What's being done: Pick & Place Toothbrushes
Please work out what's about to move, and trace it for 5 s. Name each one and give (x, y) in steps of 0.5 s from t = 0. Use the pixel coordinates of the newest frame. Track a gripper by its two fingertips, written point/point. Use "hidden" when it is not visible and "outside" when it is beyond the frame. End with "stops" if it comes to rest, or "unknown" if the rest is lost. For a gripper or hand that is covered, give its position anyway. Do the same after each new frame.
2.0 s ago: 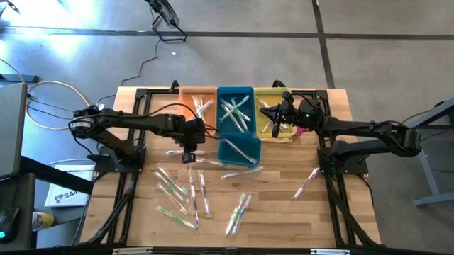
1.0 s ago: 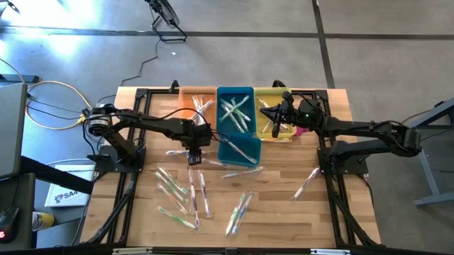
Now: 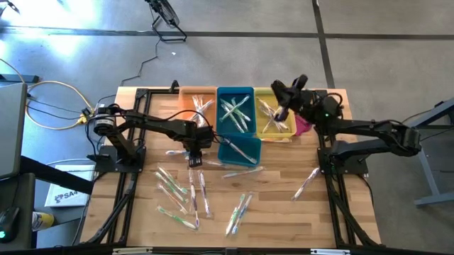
wrapped pale purple toothbrush: (186, 152) (186, 152) (186, 152) (186, 152) (186, 153) (184, 153) (191, 138) (198, 111) (197, 110) (193, 111) (191, 111)
robot's left gripper: (198, 152)/(199, 158) (198, 152)/(199, 158) (198, 152)/(198, 158) (198, 152)/(198, 158) (198, 154)/(198, 155) (197, 152)/(197, 153) (201, 135)/(201, 136) (204, 94)/(204, 94) (201, 103)/(202, 103) (195, 100)/(197, 101) (193, 99)/(200, 102)
robot's right gripper: (272, 84)/(272, 84) (263, 79)/(263, 79) (264, 82)/(264, 82) (266, 90)/(266, 90) (264, 98)/(264, 98) stops

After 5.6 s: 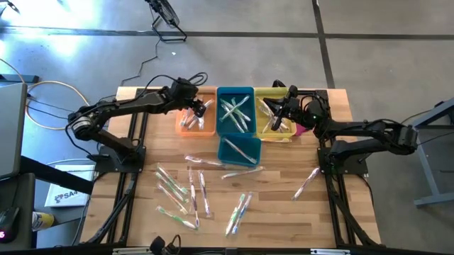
robot's left gripper: (196, 96)/(203, 102) (185, 98)/(192, 103) (175, 99)/(182, 105) (184, 110)/(189, 118) (189, 121)/(192, 130) (190, 123)/(193, 132) (191, 126)/(193, 135) (192, 130)/(194, 139) (192, 130)/(194, 139) (192, 130)/(194, 139) (192, 135)/(194, 142)

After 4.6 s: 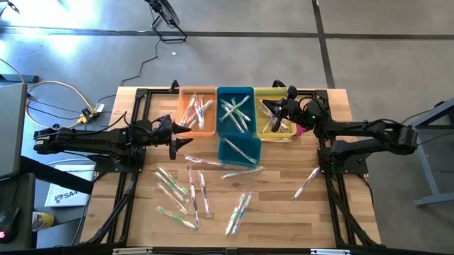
robot's left gripper: (192, 130)/(194, 139) (192, 135)/(194, 141) (194, 136)/(194, 144) (193, 141)/(194, 149) (194, 142)/(196, 150) (193, 155)/(195, 161) (187, 163)/(188, 170) (193, 153)/(194, 160) (195, 156)/(196, 163) (186, 155)/(185, 162) (178, 161)/(177, 168)

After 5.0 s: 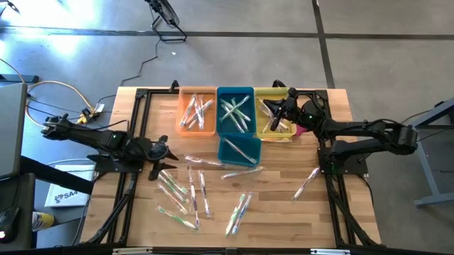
robot's left gripper: (178, 161)/(177, 168) (184, 160)/(183, 166) (184, 159)/(184, 163) (186, 164)/(188, 162) (187, 178)/(192, 174) (168, 169)/(174, 167) (166, 172)/(173, 170) (165, 175)/(172, 173) (172, 169)/(179, 167) (164, 167)/(171, 165) (162, 173)/(169, 171)

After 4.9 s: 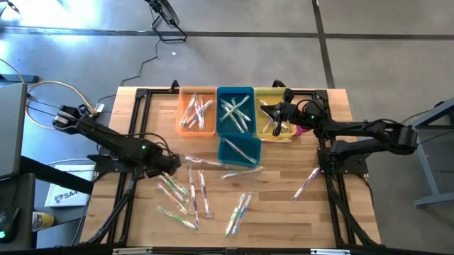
robot's left gripper: (161, 174)/(168, 171) (164, 171)/(171, 169) (165, 176)/(171, 173) (163, 179)/(170, 175) (164, 179)/(170, 176) (167, 178)/(173, 175) (168, 181)/(175, 178) (166, 186)/(173, 183) (164, 181)/(170, 178) (163, 181)/(170, 178) (168, 171)/(174, 168)

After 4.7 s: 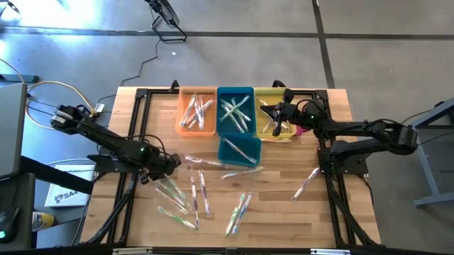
wrapped green toothbrush: (171, 181) (173, 178) (170, 176) (171, 176) (173, 177) (175, 174) (181, 162) (188, 148) (196, 133) (212, 117) (226, 106)
robot's left gripper: (165, 177)/(171, 174) (168, 172)/(174, 168) (163, 171)/(169, 167) (165, 170)/(170, 168) (168, 170)/(169, 169) (173, 165)/(173, 165) (177, 157)/(177, 157) (181, 135)/(181, 135) (191, 126)/(191, 126) (209, 106)/(209, 106) (227, 96)/(227, 96)

